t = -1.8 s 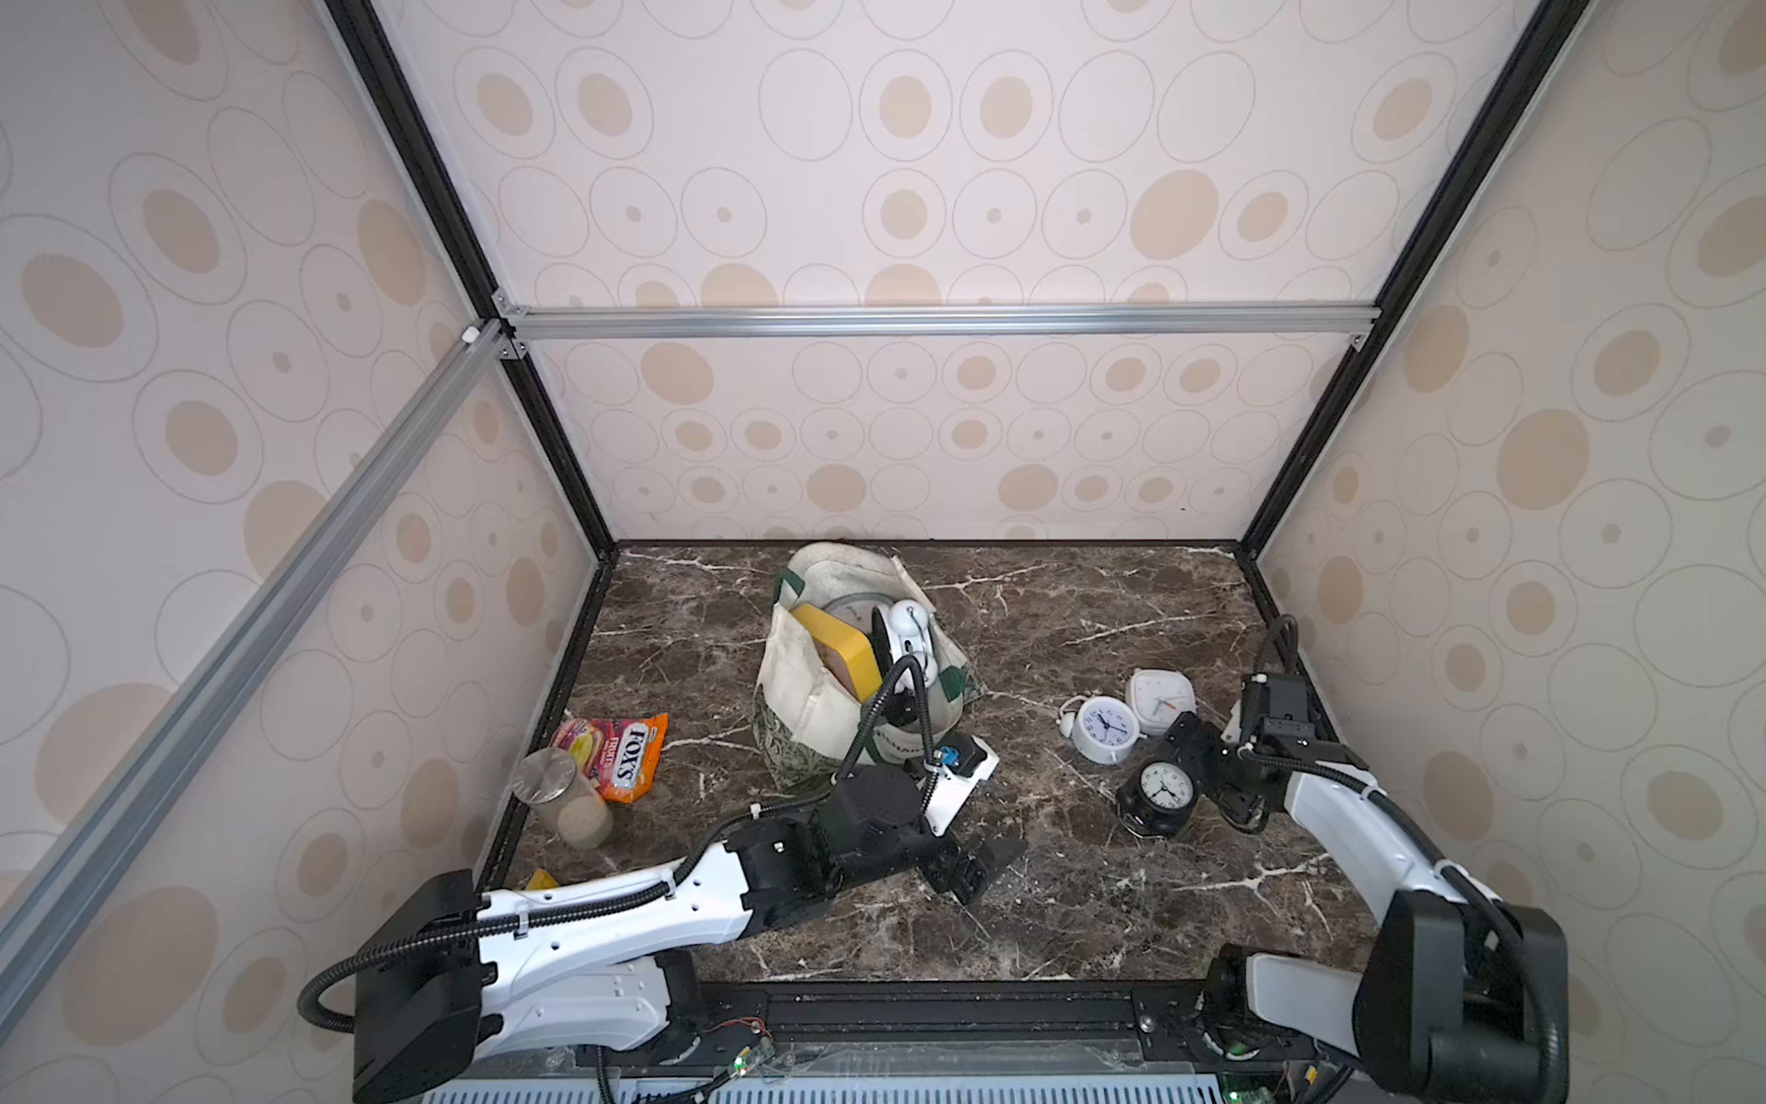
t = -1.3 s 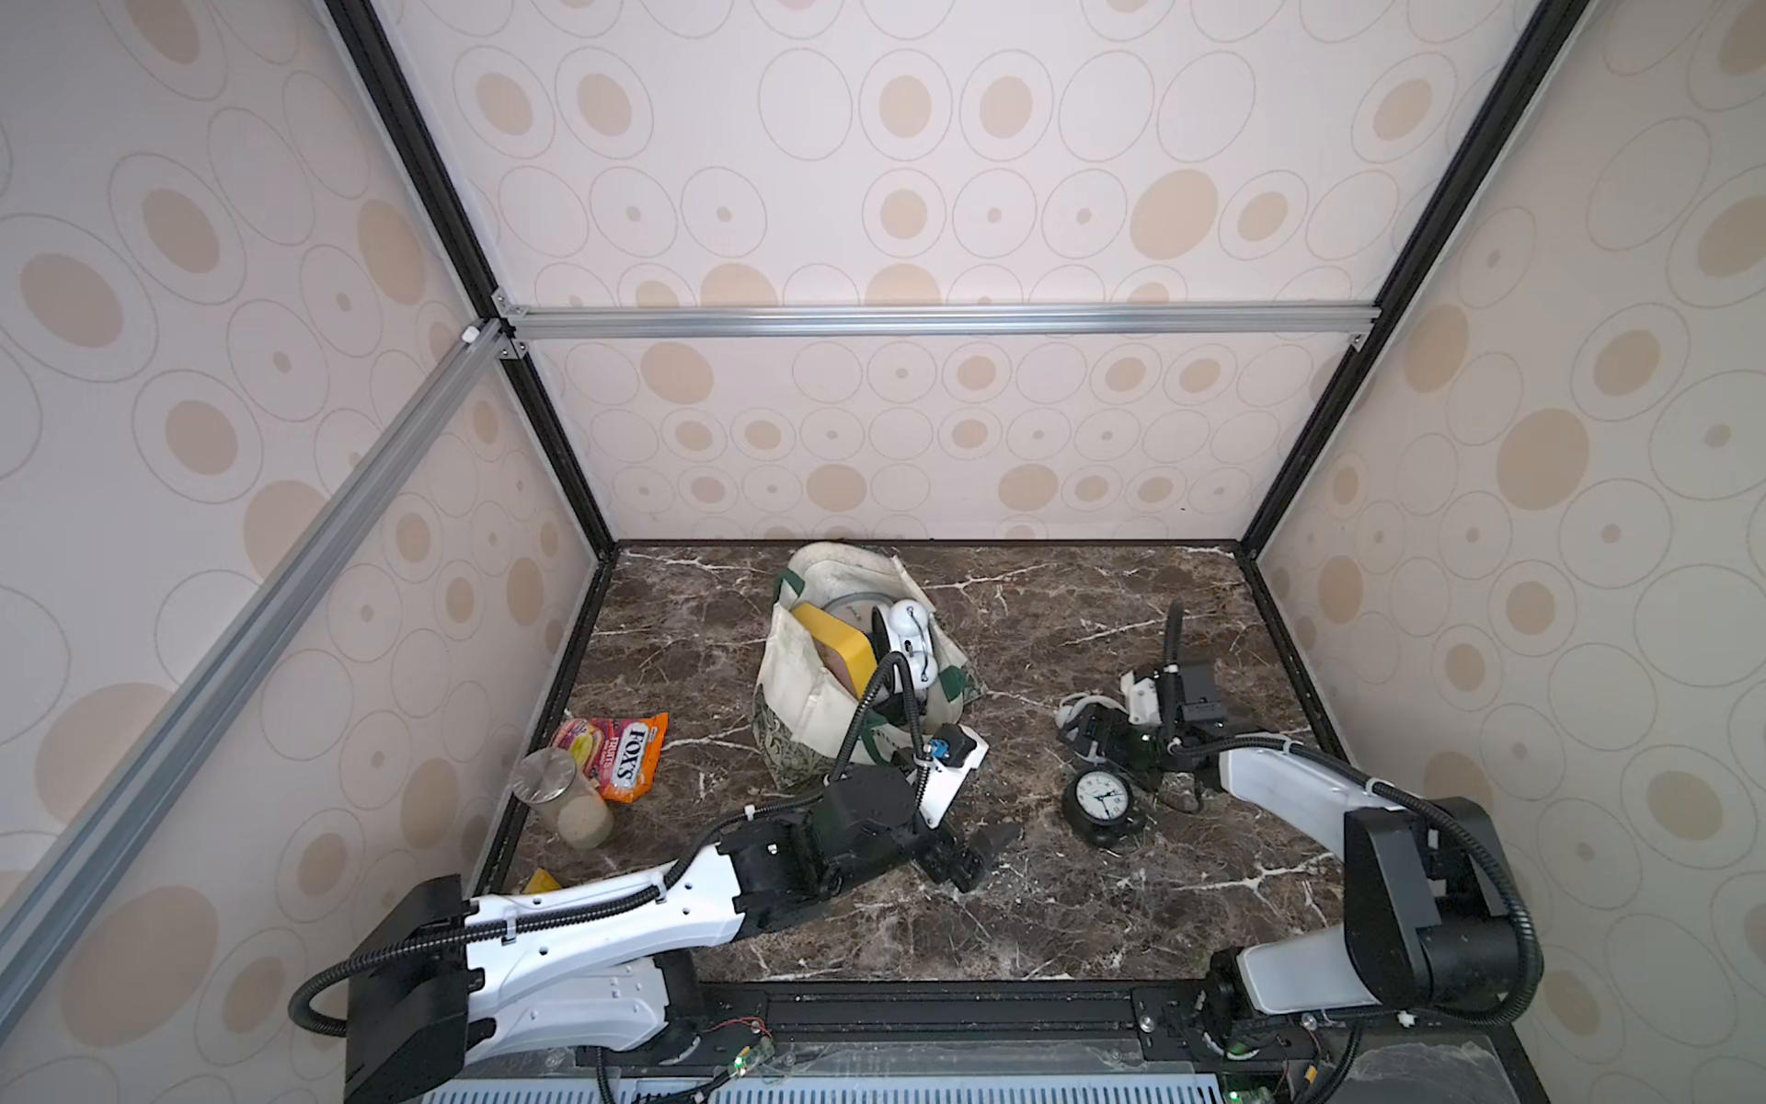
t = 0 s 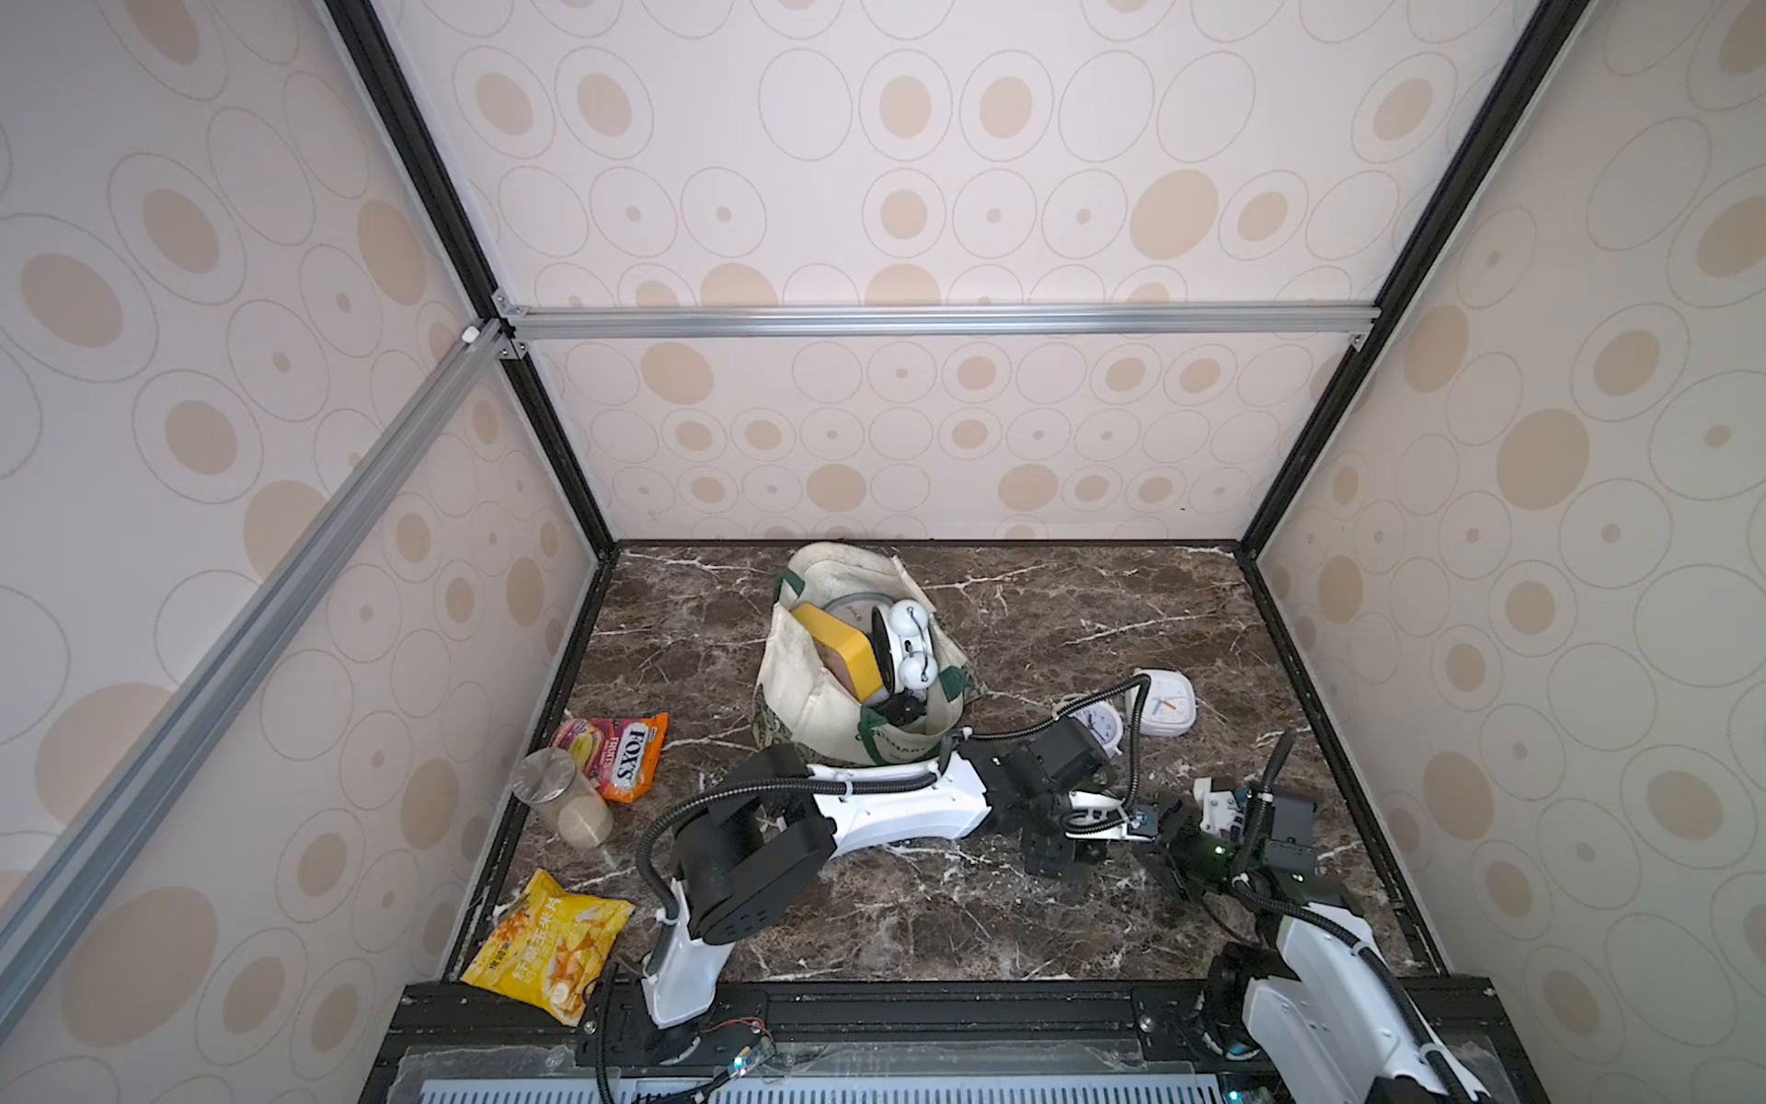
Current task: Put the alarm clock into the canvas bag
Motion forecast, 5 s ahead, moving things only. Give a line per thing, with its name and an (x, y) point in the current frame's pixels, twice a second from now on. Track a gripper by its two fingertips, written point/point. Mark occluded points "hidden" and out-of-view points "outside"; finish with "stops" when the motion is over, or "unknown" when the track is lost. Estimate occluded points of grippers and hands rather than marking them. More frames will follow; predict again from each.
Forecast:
black twin-bell alarm clock: (1085, 825) (1085, 821) (1069, 801) (1048, 779) (1035, 764) (1034, 756) (1019, 720) (954, 635) (856, 561) (831, 581) (848, 595)
left gripper: (1062, 872)/(1098, 850) (1065, 853)/(1103, 835) (1048, 835)/(1095, 817) (1025, 822)/(1078, 798) (1008, 815)/(1064, 783) (1004, 811)/(1063, 776) (968, 777)/(1013, 734) (875, 701)/(893, 662) (795, 652)/(806, 635) (782, 656)/(793, 639) (778, 663)/(789, 646)
right gripper: (1145, 853)/(1151, 820) (1139, 853)/(1144, 820) (1141, 821)/(1150, 788) (1118, 778)/(1124, 749) (1076, 759)/(1076, 735) (1075, 763)/(1075, 742) (1052, 724)/(1054, 703) (977, 636)/(979, 611) (879, 559)/(879, 534) (844, 577)/(844, 552) (868, 586)/(865, 553)

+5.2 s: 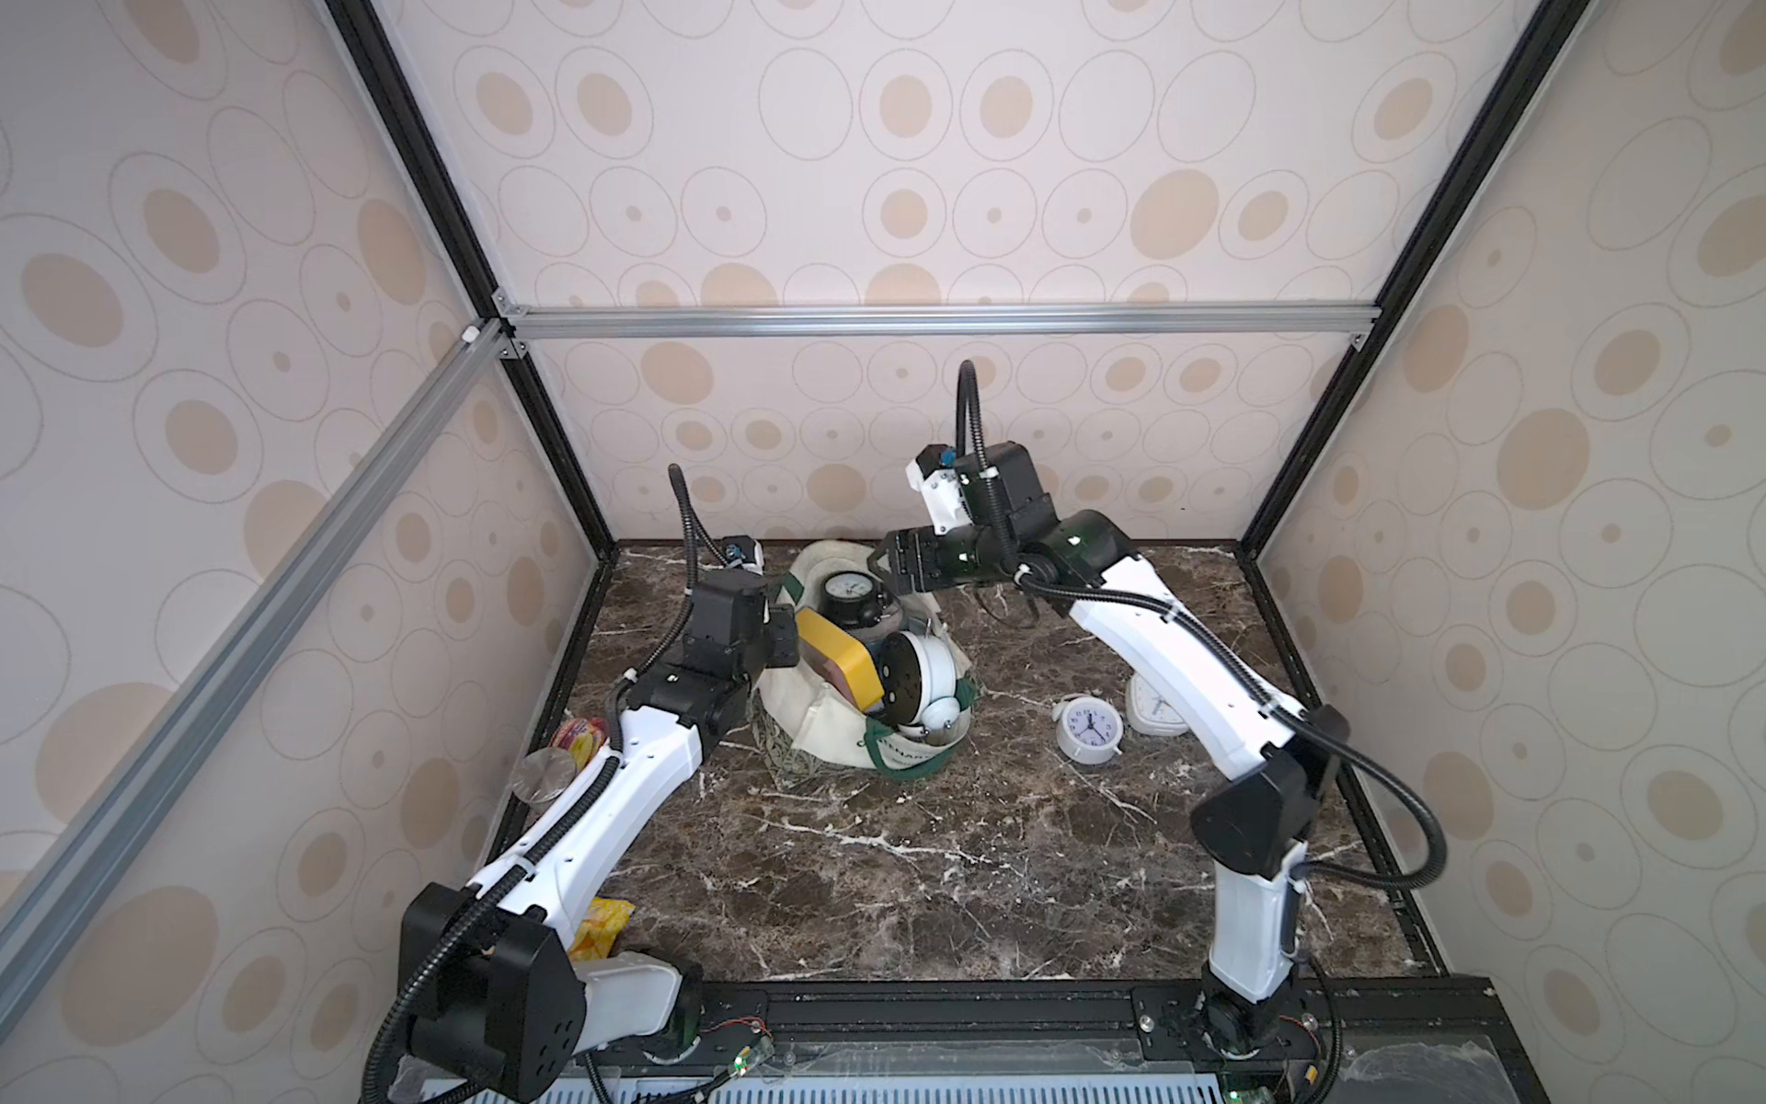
white twin-bell alarm clock: (1090, 729) (1090, 729) (1087, 729) (1083, 727) (1080, 726) (1063, 704) (1031, 698) (1013, 707) (1007, 710) (1003, 698) (995, 679)
left gripper: (778, 665)/(789, 649) (781, 671)/(792, 654) (781, 682)/(792, 662) (782, 683)/(793, 664) (783, 684)/(794, 665) (817, 678)/(830, 630) (900, 683)/(916, 639) (948, 688)/(961, 656) (965, 690)/(976, 664) (963, 679)/(973, 655) (958, 662)/(967, 639)
right gripper: (880, 588)/(875, 549) (1068, 698)/(1068, 654) (1071, 742)/(1073, 701) (1062, 737)/(1067, 697) (1053, 732)/(1061, 694) (1040, 725)/(1053, 691) (1011, 732)/(1045, 705) (995, 743)/(1036, 717) (991, 748)/(1032, 720) (987, 741)/(1023, 714) (981, 730)/(1008, 704)

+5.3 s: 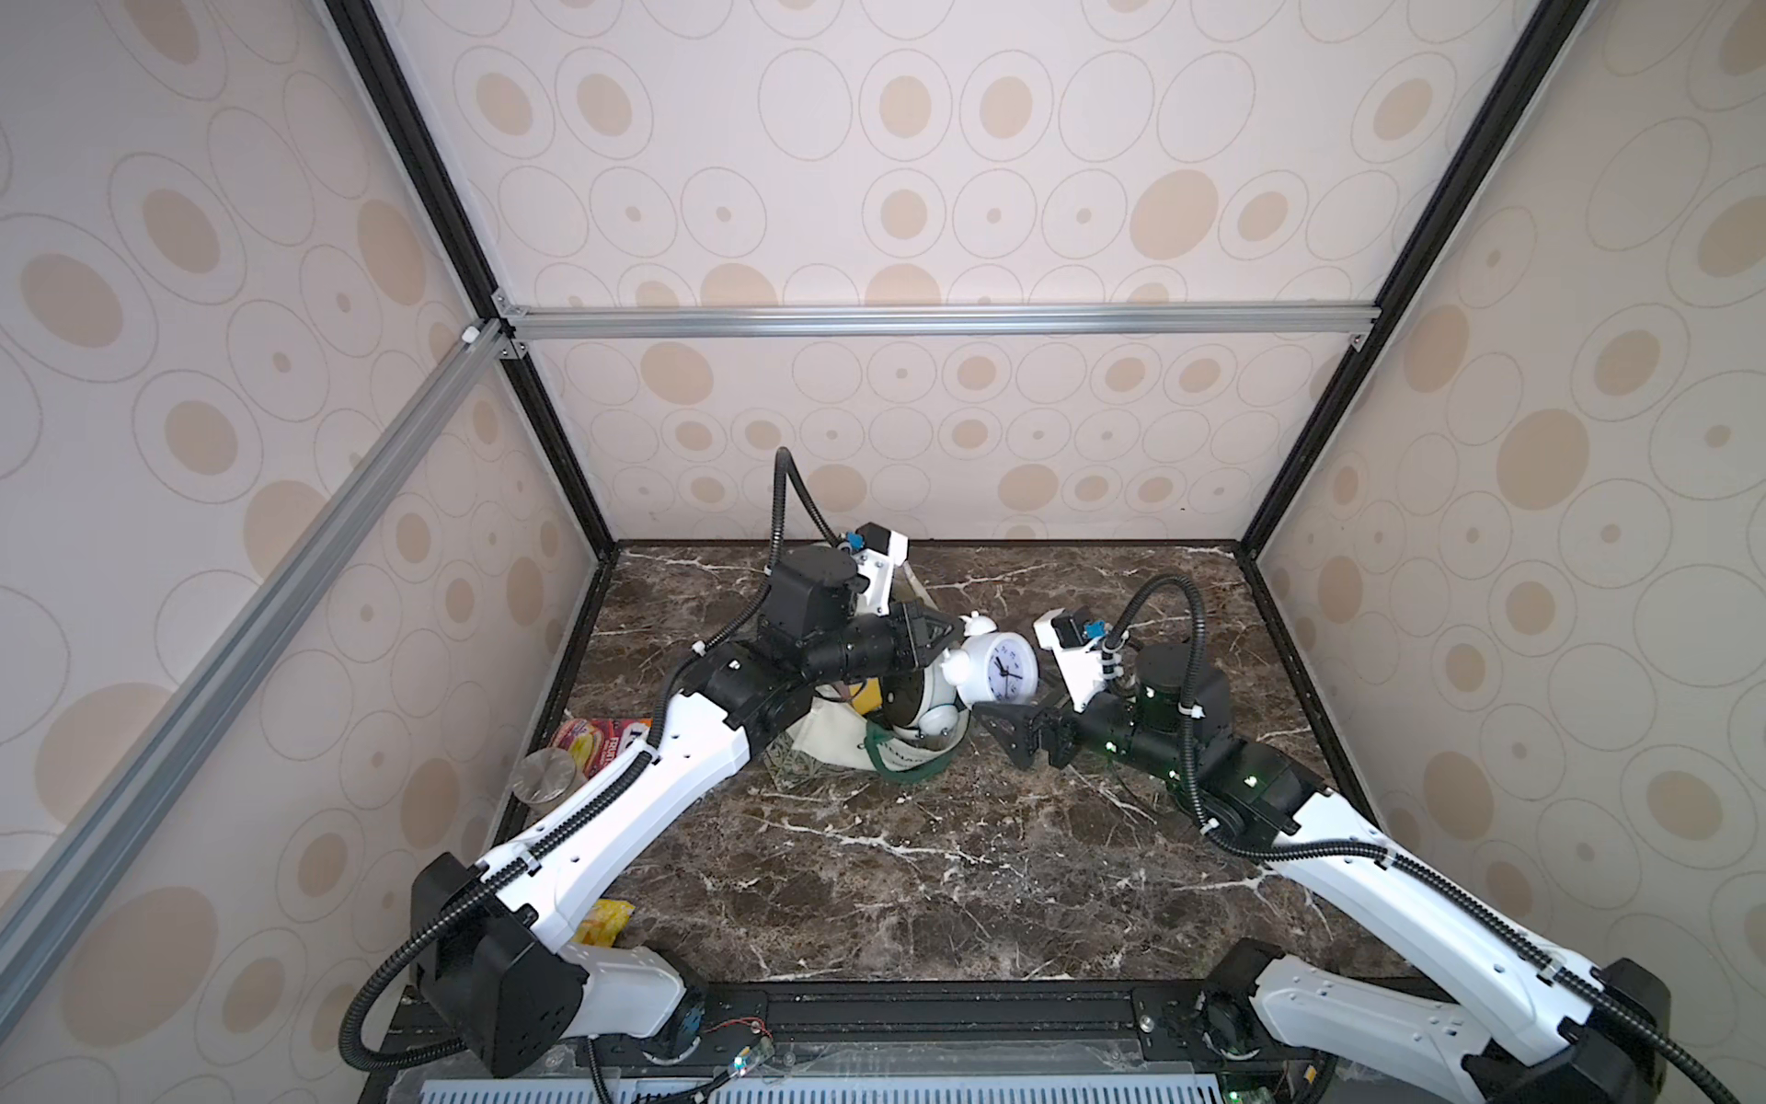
white twin-bell alarm clock: (991, 668) (880, 552) (861, 580) (864, 610) (903, 624) stops
white square alarm clock: hidden hidden (1162, 701) (1162, 701) (1162, 701) (1162, 701) (1162, 701) (1159, 701) (1141, 703) (1124, 704) (1111, 693)
left gripper: (955, 651)/(963, 629) (847, 555)/(850, 524) (839, 580)/(839, 549) (839, 618)/(839, 588) (876, 637)/(876, 602) (874, 629)/(883, 587) (859, 662)/(876, 611) (858, 673)/(877, 623) stops
right gripper: (977, 723)/(999, 698) (944, 687)/(941, 665) (908, 638)/(902, 613) (930, 649)/(924, 627) (948, 660)/(943, 638) (981, 627)/(973, 598) (1109, 673)/(1123, 639) (1133, 678)/(1150, 645) (1114, 689)/(1128, 654) (1094, 706)/(1103, 668) (1081, 696)/(1089, 660)

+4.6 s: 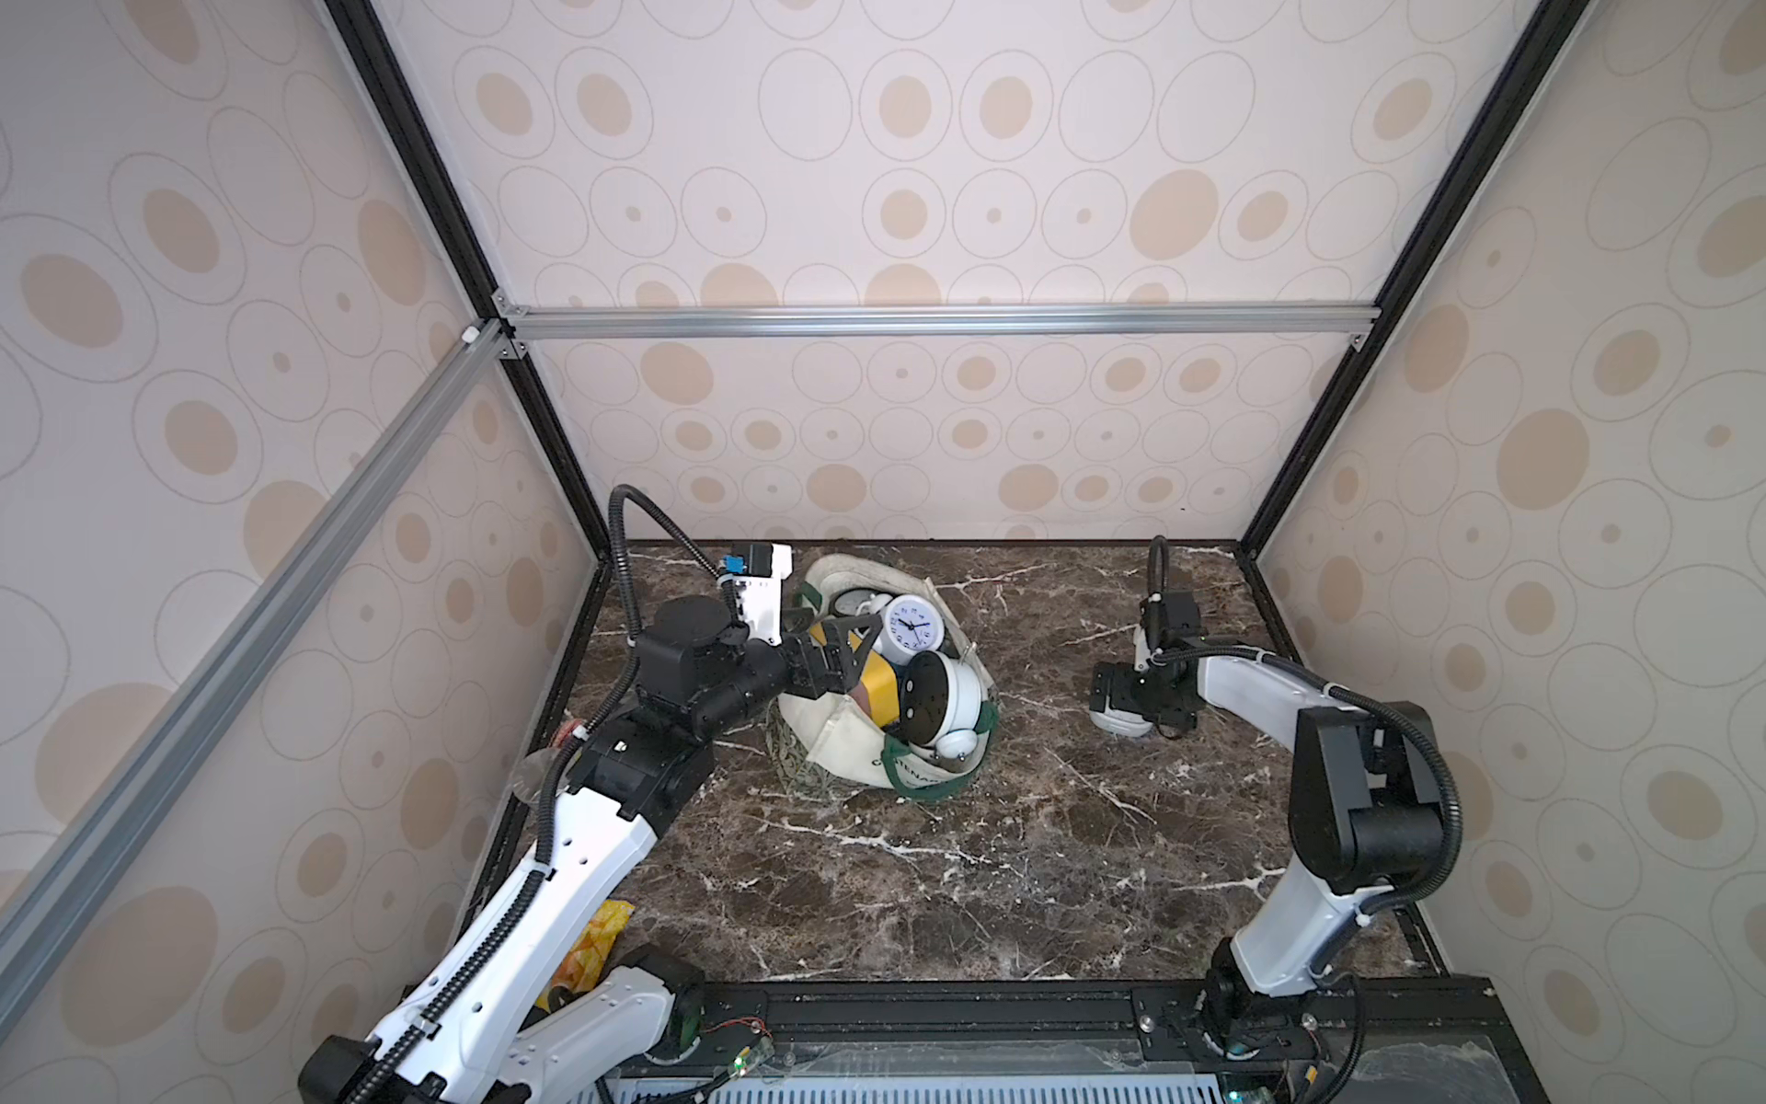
white square alarm clock: (1120, 704) (1109, 690) (1105, 703) (1100, 716) (1095, 729) (1088, 725) (1081, 722) (1068, 712) (1048, 691) (1028, 669) (1013, 669)
left gripper: (858, 673)/(878, 624) (861, 679)/(880, 629) (866, 687)/(887, 638) (870, 696)/(893, 646) (875, 704)/(900, 654) (875, 709)/(900, 660) (875, 714)/(900, 667) (883, 711)/(907, 665) (904, 695)/(926, 651) (926, 679)/(945, 638) (978, 684)/(993, 650)
right gripper: (1090, 709)/(1098, 671) (1079, 693)/(1087, 657) (1074, 696)/(1099, 680) (1070, 700)/(1111, 703) (1065, 704)/(1123, 726) (1057, 701)/(1115, 723) (1048, 697)/(1106, 720) (1036, 693)/(1091, 709) (1018, 688)/(1065, 688) (1000, 683)/(1040, 667) (983, 698)/(1020, 679)

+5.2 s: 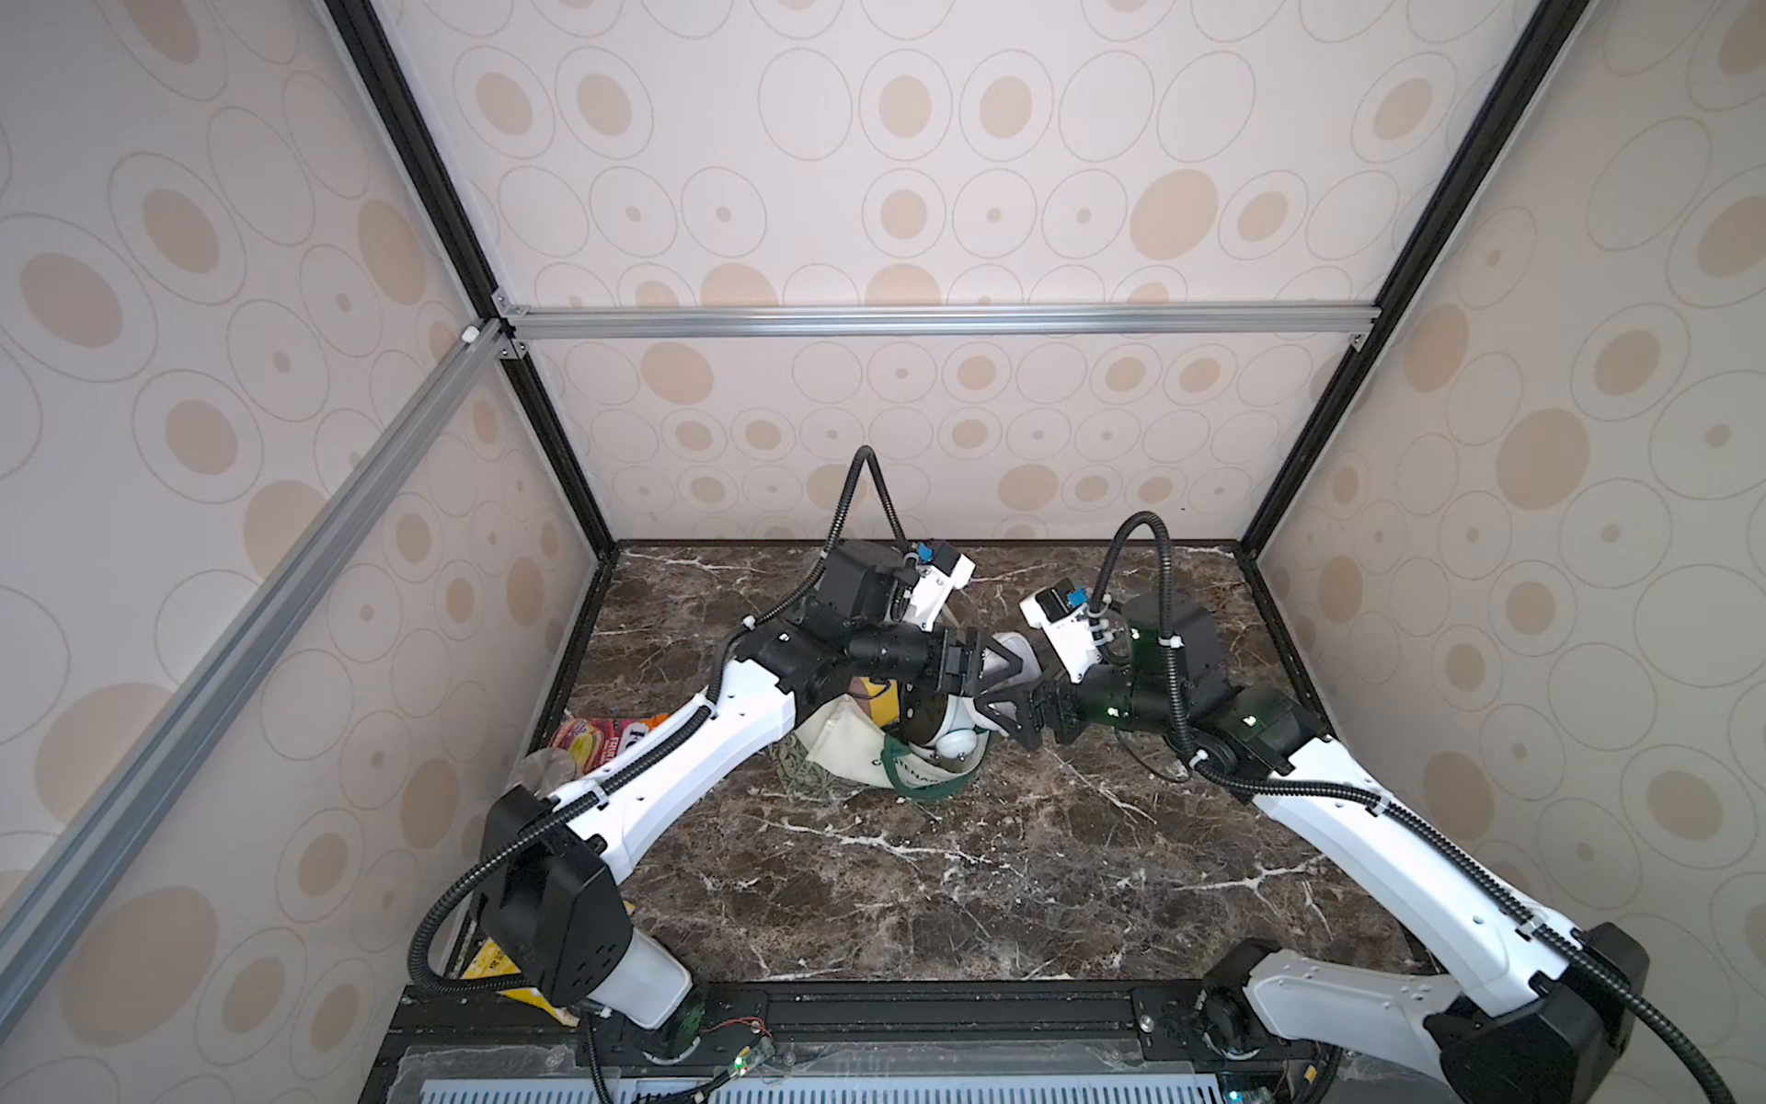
white square alarm clock: (1007, 671) (1007, 668) (976, 631) (913, 571) (857, 556) (844, 586) stops
left gripper: (1002, 687)/(1015, 657) (1004, 680)/(1015, 652) (964, 642)/(980, 609) (906, 593)/(922, 551) (862, 588)/(876, 542) (852, 614)/(869, 576) (847, 619)/(868, 591) (851, 628)/(886, 607) (847, 607)/(880, 581) (838, 625)/(861, 597) (832, 681)/(847, 658)
right gripper: (977, 707)/(1013, 687) (975, 707)/(1006, 685) (980, 701)/(988, 677) (962, 679)/(956, 654) (938, 660)/(930, 636) (944, 656)/(937, 636) (953, 652)/(947, 633) stops

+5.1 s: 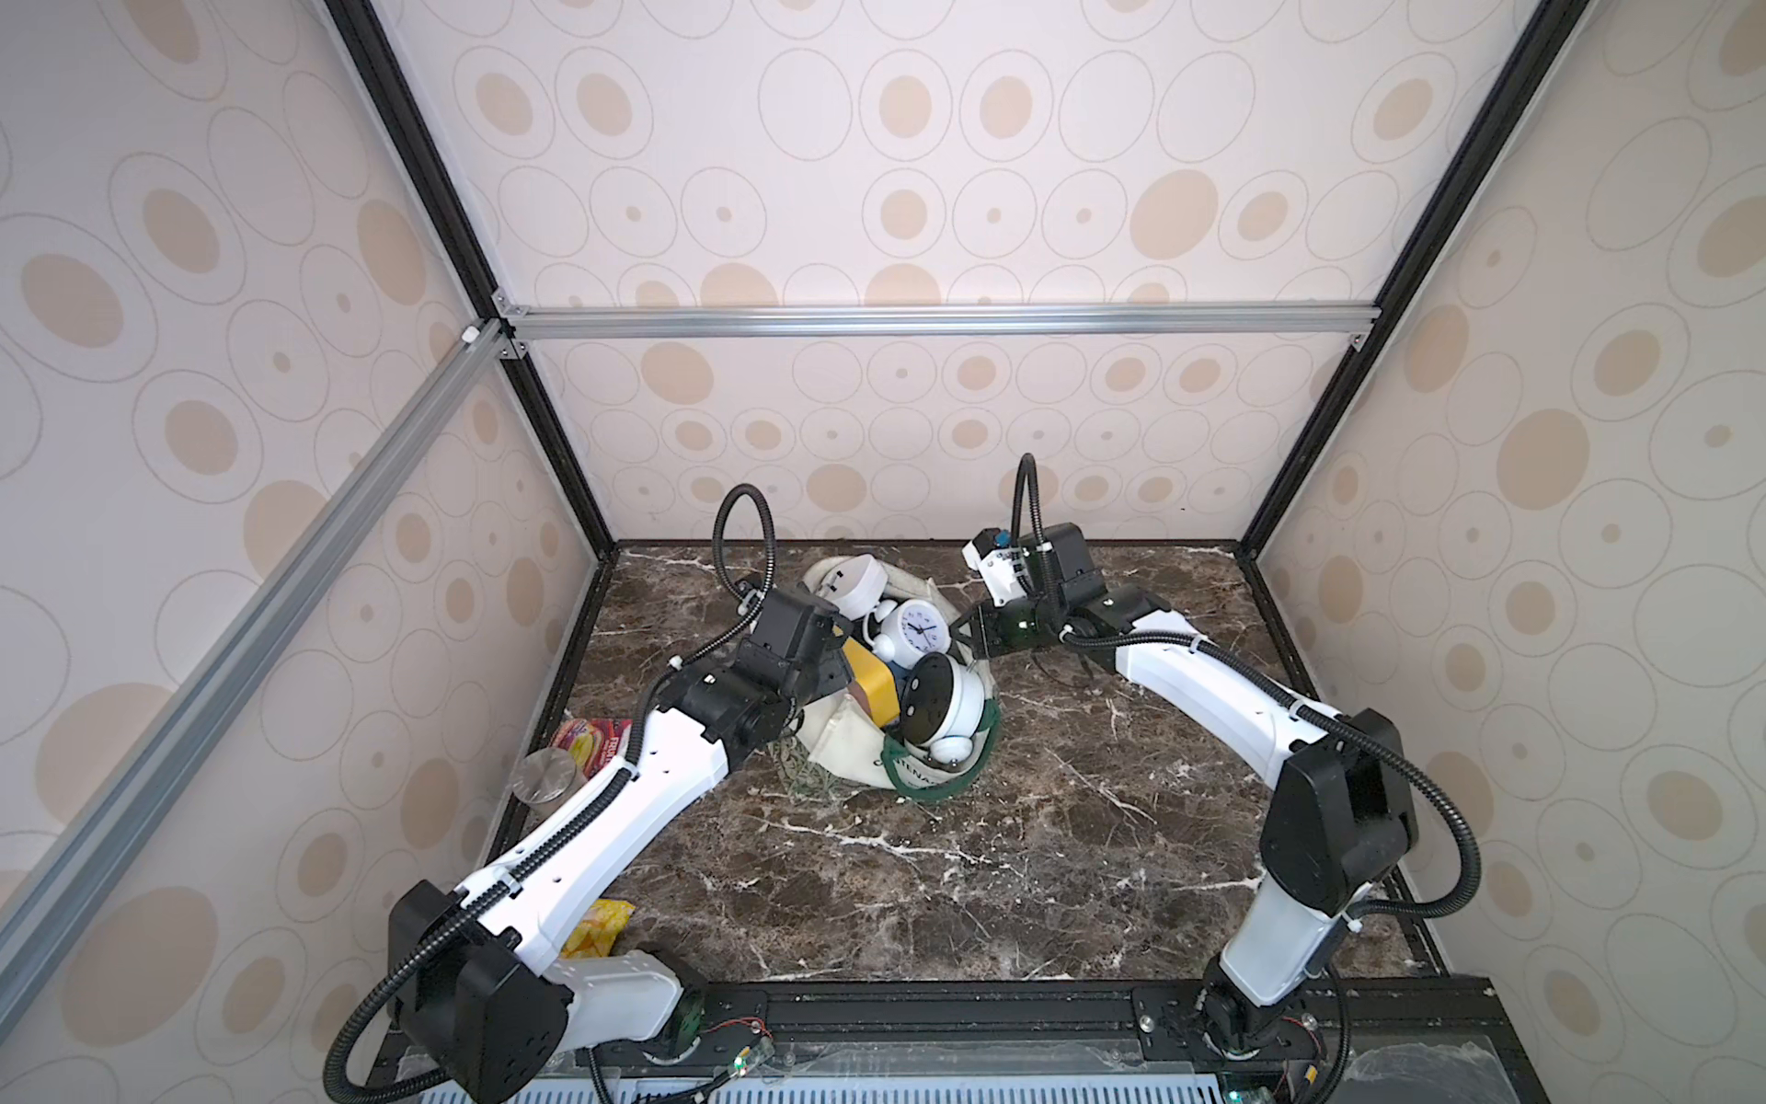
black twin-bell alarm clock: (869, 621) (869, 621) (870, 622) (871, 623) (895, 623) (947, 618) (972, 615) stops
white twin-bell alarm clock: (913, 632) (913, 632) (914, 632) (916, 632) (942, 627) (1002, 616) (1032, 618) (1027, 632) (1021, 646) stops
white square alarm clock: (850, 585) (850, 585) (851, 587) (852, 589) (874, 588) (927, 582) (962, 579) stops
cream canvas bag with green handles: (891, 679) (891, 679) (891, 680) (891, 681) (902, 673) (940, 654) (970, 650) (968, 662) stops
left gripper: (831, 693)/(844, 671) (828, 696)/(842, 676) (824, 700)/(836, 683) (819, 704)/(831, 689) (810, 691)/(820, 677) (819, 654)/(827, 640) (833, 636)/(837, 615) (799, 645)/(791, 605) (764, 654)/(745, 596) (757, 717)/(740, 673) (745, 751)/(734, 709)
right gripper: (960, 646)/(958, 632) (960, 646)/(958, 632) (957, 644)/(954, 630) (954, 642)/(951, 628) (986, 635)/(983, 621) (1057, 625)/(1055, 612) (1100, 629)/(1099, 611) (1131, 641)/(1136, 613) (1162, 654)/(1173, 615) (1140, 701)/(1153, 659) (1120, 731)/(1131, 682)

